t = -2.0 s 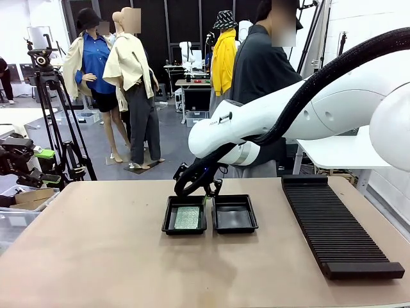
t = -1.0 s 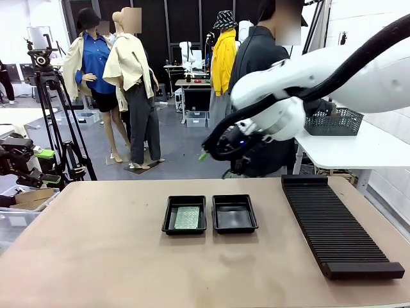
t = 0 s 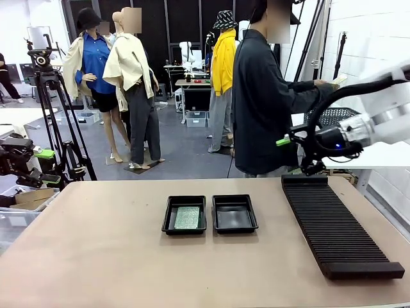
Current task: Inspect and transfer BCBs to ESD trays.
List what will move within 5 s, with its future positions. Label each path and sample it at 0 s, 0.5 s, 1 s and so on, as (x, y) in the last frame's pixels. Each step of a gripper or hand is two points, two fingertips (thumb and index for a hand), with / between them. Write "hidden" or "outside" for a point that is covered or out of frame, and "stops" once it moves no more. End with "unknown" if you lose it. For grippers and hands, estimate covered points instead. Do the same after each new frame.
hand on the right: (327, 83)/(332, 83) (327, 82)/(332, 83) (327, 82)/(332, 82) (330, 82)/(334, 81) (333, 83)/(336, 82) (334, 83)/(337, 82) (333, 83)/(336, 82) (327, 84)/(331, 84) (322, 85)/(326, 85) (319, 87)/(323, 87) (318, 88)/(322, 89)
robot's left gripper: (53, 157)/(58, 180) (53, 157)/(58, 180) (53, 157)/(58, 180) (53, 157)/(58, 180) (58, 157)/(63, 179) (117, 154)/(109, 175) (151, 166)/(137, 183) (170, 184)/(151, 196) (176, 194)/(155, 204) (179, 201)/(157, 208) (181, 208)/(158, 213)
robot's right gripper: (286, 171)/(277, 145) (308, 178)/(304, 151) (322, 194)/(320, 165) (331, 191)/(329, 162) stops

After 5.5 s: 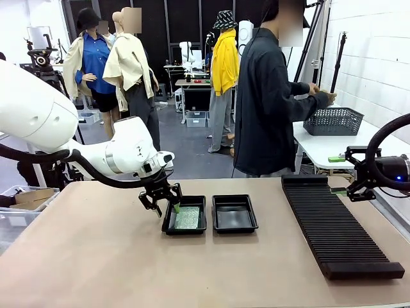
black plastic tray: (184, 215) (184, 215) (184, 215) (178, 215) (167, 213) (154, 212) (138, 214) (121, 216) (102, 219) (84, 223) (70, 223)
green circuit board: (187, 218) (187, 218) (187, 218) (181, 217) (171, 216) (158, 215) (142, 217) (126, 219) (109, 223) (91, 226) (77, 225)
hand on the left: (333, 94)/(337, 95) (324, 101)/(327, 105) (321, 105)/(324, 109) (302, 122)/(305, 127) (272, 148)/(272, 154) (249, 163)/(247, 170) (251, 168)/(249, 175) (260, 166)/(258, 173) (282, 138)/(282, 144) (313, 107)/(315, 112) (328, 116)/(332, 122)
hand on the right: (317, 90)/(320, 90) outside (314, 101)/(317, 104) outside outside outside outside outside outside outside outside
robot's left gripper: (179, 211)/(161, 216) (173, 215)/(167, 216) (171, 216)/(170, 216) (171, 216)/(170, 216) (163, 214)/(162, 214) (141, 211)/(140, 212) (123, 213)/(123, 213) (108, 217)/(107, 217) (89, 220)/(88, 221) (71, 226)/(71, 226) (55, 225)/(55, 226)

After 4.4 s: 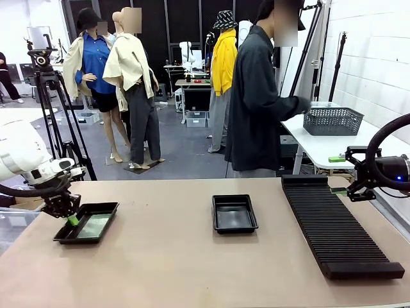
black plastic tray: (87, 223) (70, 223) stops
green circuit board: (94, 226) (78, 226) (74, 221) (75, 224) stops
hand on the left: (309, 105)/(311, 110) (327, 115)/(331, 121) (333, 122)/(338, 127) (337, 114)/(342, 120) (339, 106)/(344, 110) (341, 96)/(345, 100) (342, 87)/(347, 89) (342, 82)/(346, 88) (342, 79)/(345, 87) (341, 83)/(345, 87) (340, 86)/(345, 88)
robot's left gripper: (75, 225)/(74, 225) (58, 226)/(57, 226) (53, 222)/(52, 222) (56, 219)/(53, 221) (61, 216)/(46, 221) (62, 202)/(39, 211) (65, 199)/(41, 208) (64, 200)/(40, 210) (64, 200)/(40, 210) (64, 200)/(40, 210) (66, 194)/(45, 206)

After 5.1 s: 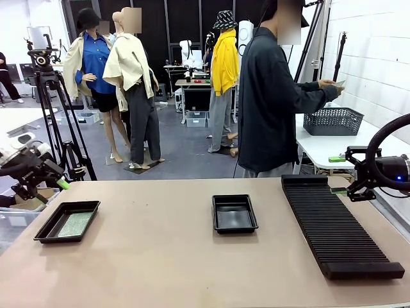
green circuit board: (338, 85) (338, 85) (336, 85) (333, 86) (331, 87) (288, 121) (297, 159) (319, 195) (325, 204) stops
hand on the left: (340, 86)/(345, 88) (340, 86)/(345, 88) (339, 85)/(343, 87) (335, 86)/(340, 88) (332, 87)/(336, 90) (288, 118)/(287, 124) (297, 151)/(299, 158) (325, 182)/(325, 192) (331, 193)/(334, 204) (309, 158)/(318, 161) (245, 174)/(242, 182)
hand on the right: (332, 83)/(336, 82) (332, 83)/(336, 82) (327, 84)/(332, 83) (324, 85)/(330, 85) (322, 85)/(327, 86) (286, 112)/(289, 116) (289, 118)/(288, 124) (291, 122)/(289, 128) (291, 124)/(290, 130) (292, 123)/(290, 130) (291, 119)/(289, 126)
robot's left gripper: (66, 189)/(47, 203) (65, 179)/(54, 199) (65, 171)/(60, 194) (66, 168)/(63, 191) stops

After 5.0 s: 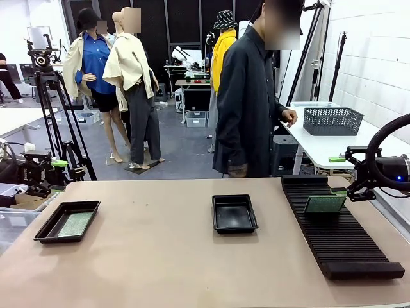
hand on the left: (245, 174)/(242, 182) (241, 168)/(239, 175) (244, 164)/(242, 170) (254, 161)/(251, 168) (272, 164)/(269, 170) (278, 171)/(275, 176) (280, 169)/(277, 175) (281, 167)/(279, 172) stops
robot's right gripper: (331, 190)/(329, 162) (330, 191)/(327, 162) (326, 183)/(315, 163) (327, 182)/(317, 176) (332, 184)/(330, 187) (326, 186)/(331, 199) (330, 189)/(340, 205) (325, 188)/(335, 204) (318, 191)/(327, 208) stops

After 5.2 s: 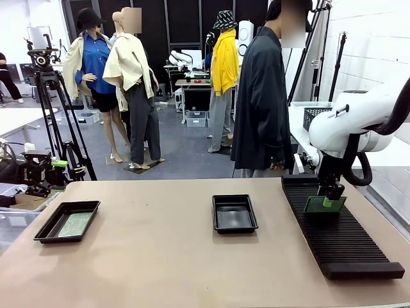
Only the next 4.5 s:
green circuit board: (325, 204) (324, 203) (324, 203) (326, 200) (329, 194) (324, 193) (309, 196) (290, 189) (274, 187) (260, 187)
robot's right gripper: (321, 195)/(326, 206) (324, 201)/(325, 202) (324, 201)/(324, 201) (326, 199)/(326, 199) (329, 190)/(329, 190) (326, 192)/(326, 192) (310, 192)/(309, 192) (289, 185)/(289, 185) (278, 178)/(277, 178) (264, 180)/(263, 179)

